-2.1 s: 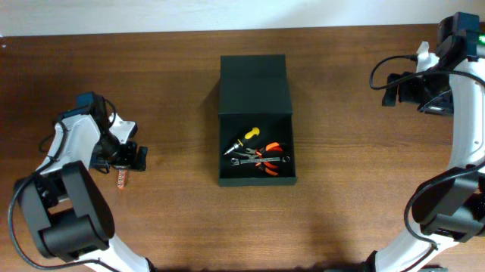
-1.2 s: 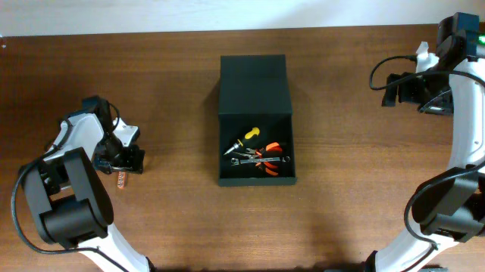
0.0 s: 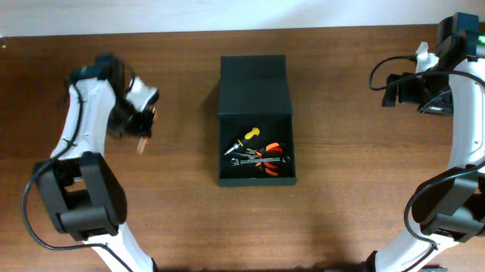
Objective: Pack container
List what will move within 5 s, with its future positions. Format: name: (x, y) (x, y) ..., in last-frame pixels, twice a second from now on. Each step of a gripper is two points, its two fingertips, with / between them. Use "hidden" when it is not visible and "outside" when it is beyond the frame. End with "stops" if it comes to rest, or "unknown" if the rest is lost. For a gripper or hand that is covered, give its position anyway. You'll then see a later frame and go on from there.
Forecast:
orange socket rail: (148, 131) (225, 120) (253, 129) (253, 141) stops
robot's left gripper: (147, 135)/(150, 135) (231, 102)/(233, 106) (252, 130)/(253, 134) (247, 132)/(252, 150) (227, 96)/(244, 128) (114, 72)/(154, 86) (128, 90)/(162, 96) (163, 97)/(185, 99) (191, 114)/(194, 113) (207, 108)/(209, 108) (216, 113)/(218, 113)
robot's right gripper: (384, 104)/(423, 110) (384, 104)/(423, 110) (384, 104)/(423, 110) (384, 104)/(423, 110) (374, 98)/(411, 101) (378, 60)/(416, 59) (376, 59)/(415, 57) (346, 88)/(360, 90) (331, 101)/(331, 101) (313, 109)/(313, 109) (302, 112)/(302, 112)

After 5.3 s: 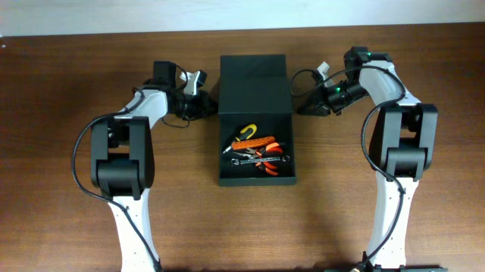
dark green box with hinged lid: (256, 121) (257, 120) (258, 119) (258, 119) (261, 116) (266, 113) (266, 119) (263, 118) (255, 118) (251, 120) (252, 122)
yellow and black screwdriver: (241, 138) (242, 136) (243, 134) (242, 134) (244, 133) (248, 130) (248, 130) (246, 130) (240, 133) (238, 136) (238, 138)
robot's left gripper: (221, 109)/(222, 109) (223, 99)/(224, 99) (224, 91)/(225, 91) (224, 93)/(225, 93) (226, 89)/(226, 89) (235, 72)/(235, 72) (222, 74)/(222, 74) (218, 88)/(218, 88) (217, 88)/(217, 88) (216, 94)/(216, 94) (202, 98)/(202, 98)
robot's right gripper: (299, 112)/(299, 112) (291, 109)/(291, 109) (290, 109)/(290, 109) (288, 107)/(288, 107) (292, 101)/(292, 101) (302, 92)/(302, 92) (336, 92)/(336, 92) (305, 112)/(305, 112) (284, 111)/(284, 111) (289, 107)/(289, 107) (290, 106)/(290, 106)

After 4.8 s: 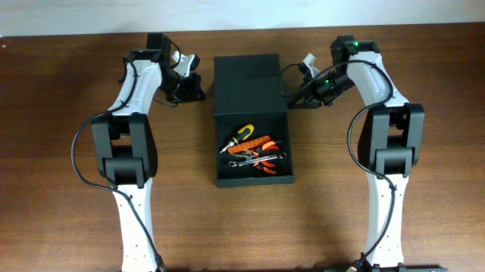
dark green box with hinged lid: (252, 122) (252, 122) (253, 121) (252, 113) (253, 99) (254, 95) (254, 105) (252, 124) (250, 146) stops
robot's left gripper: (207, 97)/(207, 97) (210, 98)/(210, 98) (222, 101)/(222, 101) (225, 91)/(225, 91) (231, 75)/(231, 75) (231, 60)/(231, 60) (227, 60)/(227, 60) (220, 88)/(220, 88) (187, 101)/(187, 101) (144, 112)/(144, 112) (136, 139)/(136, 139)
robot's right gripper: (290, 106)/(290, 106) (290, 106)/(290, 106) (285, 113)/(285, 113) (279, 103)/(279, 103) (276, 95)/(276, 95) (279, 73)/(279, 73) (281, 78)/(281, 78) (291, 67)/(291, 67) (326, 62)/(326, 62) (348, 112)/(348, 112) (279, 137)/(279, 137)

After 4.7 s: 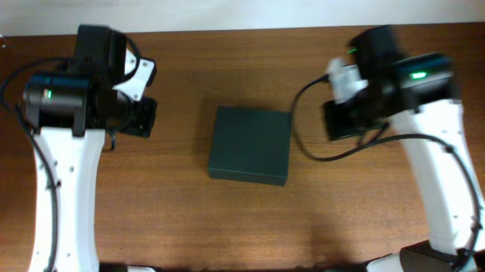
robot's left gripper: (140, 118)/(140, 118) (146, 147)/(146, 147) (153, 157)/(153, 157) (134, 153)/(174, 158) (128, 164)/(173, 174) (123, 176)/(170, 187) stops
robot's right gripper: (325, 131)/(325, 131) (274, 144)/(274, 144) (275, 156)/(275, 156) (308, 126)/(326, 122) (358, 138)/(387, 135) (359, 185)/(404, 184) (360, 185)/(405, 184) (366, 196)/(413, 194) (359, 160)/(402, 161) (352, 162)/(392, 165) (353, 162)/(393, 165)

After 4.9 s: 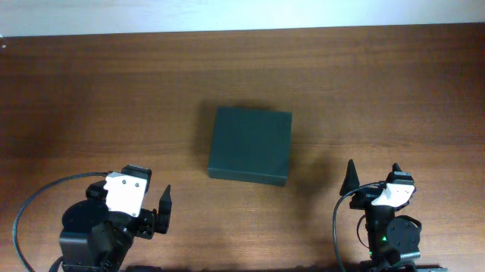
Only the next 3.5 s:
robot's left gripper: (122, 176)/(169, 187) (120, 178)/(167, 188) (134, 172)/(181, 186) (143, 166)/(184, 174) stops

